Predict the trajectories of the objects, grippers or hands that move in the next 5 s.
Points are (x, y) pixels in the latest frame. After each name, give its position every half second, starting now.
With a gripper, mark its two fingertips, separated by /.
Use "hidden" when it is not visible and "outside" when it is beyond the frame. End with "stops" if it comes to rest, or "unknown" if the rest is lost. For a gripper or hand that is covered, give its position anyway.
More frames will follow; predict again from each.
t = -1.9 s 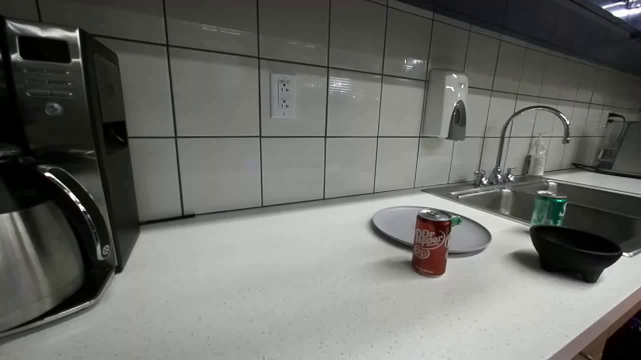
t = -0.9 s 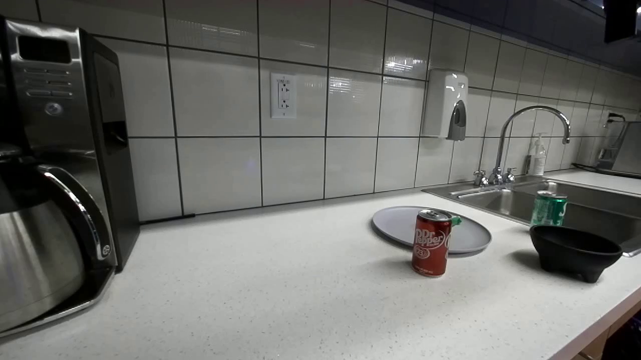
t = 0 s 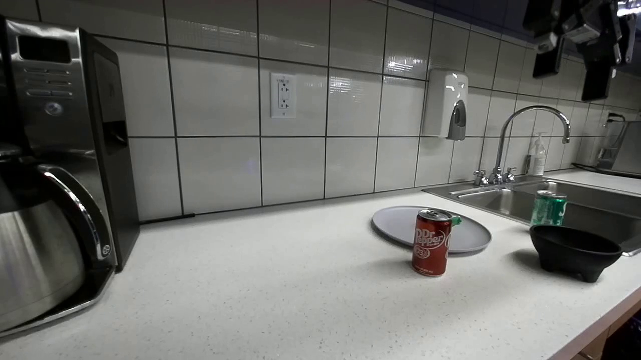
gripper: (589, 100)/(548, 79) (572, 128)/(522, 112) (552, 150)/(499, 138) (533, 168)/(479, 158) (508, 172)/(457, 162) (484, 175)/(438, 166) (470, 184)/(427, 176) (463, 197)/(422, 189) (459, 208)/(421, 201) (458, 214)/(420, 209) (460, 221)/(422, 216)

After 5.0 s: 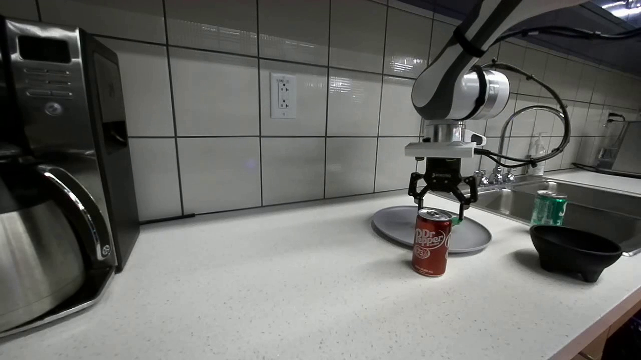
crumpled silver and green wrapper: (443, 220) (442, 220) (442, 219) (440, 218) (434, 210) (438, 204) (453, 200) (472, 197) (491, 194) (495, 190) (495, 185)
gripper: (460, 221)/(422, 216) (463, 224)/(425, 219) (454, 227)/(433, 224) (450, 226)/(434, 224) (442, 214)/(427, 212) (447, 205)/(431, 202) (463, 200)/(446, 197) (485, 196)/(467, 193) (499, 197)/(481, 194) (504, 195)/(486, 193) (505, 187)/(487, 185)

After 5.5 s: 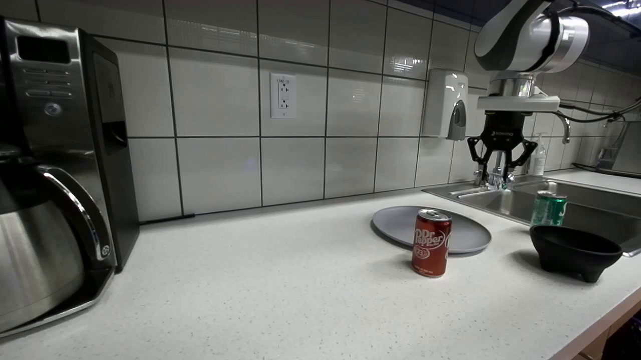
crumpled silver and green wrapper: (495, 180) (494, 180) (491, 185) (490, 189) (491, 194) (494, 201) (496, 208) (497, 214) (492, 223) stops
gripper: (503, 183)/(485, 181) (502, 183)/(485, 181) (498, 187)/(481, 185) (498, 192)/(481, 191) (498, 199)/(482, 197) (502, 205)/(485, 204) (505, 212)/(488, 212) (506, 218)/(489, 217) (512, 218)/(483, 217) (512, 208)/(473, 207) (509, 201)/(468, 199)

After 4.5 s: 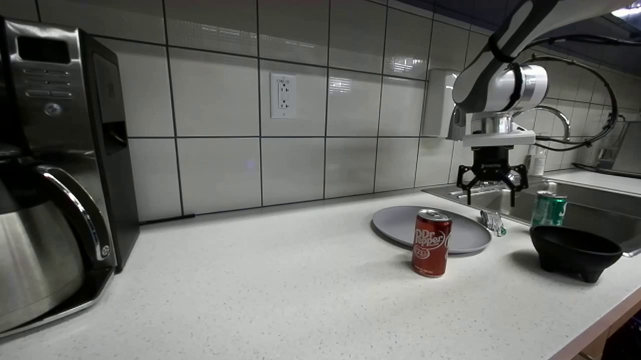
gripper: (512, 207)/(472, 206) (509, 200)/(468, 198) (516, 197)/(471, 194) (536, 197)/(487, 193) (564, 197)/(510, 191) (566, 197)/(512, 192) (567, 199)/(512, 194) (578, 201)/(521, 197) (587, 204)/(531, 199) (578, 212)/(527, 206) (572, 213)/(523, 207)

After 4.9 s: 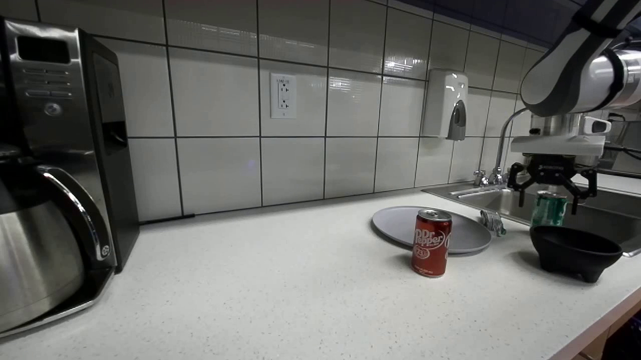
green soda can: (548, 215) (547, 215) (546, 215) (540, 209) (534, 203) (525, 196) (503, 190) (481, 189) (462, 191) (453, 193) (450, 198)
gripper: (573, 214)/(524, 208) (572, 211)/(524, 205) (566, 215)/(532, 210) (565, 214)/(534, 210) (559, 204)/(528, 200) (543, 196)/(513, 192) (520, 188)/(492, 185) (496, 185)/(470, 184) (474, 189)/(450, 189) (467, 192)/(442, 191) (462, 195)/(437, 195)

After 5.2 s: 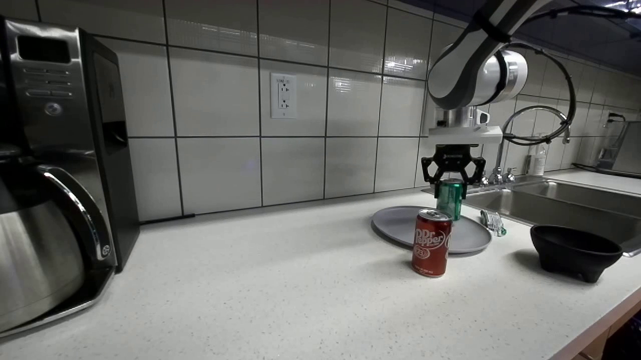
gripper: (462, 199)/(438, 198) (466, 202)/(440, 202) (471, 197)/(435, 197) (473, 190)/(435, 189) (467, 187)/(429, 186) (457, 189)/(417, 188) (452, 194)/(411, 194) (453, 195)/(412, 195) (453, 196)/(411, 196) (438, 193)/(400, 194) (418, 195)/(381, 197)

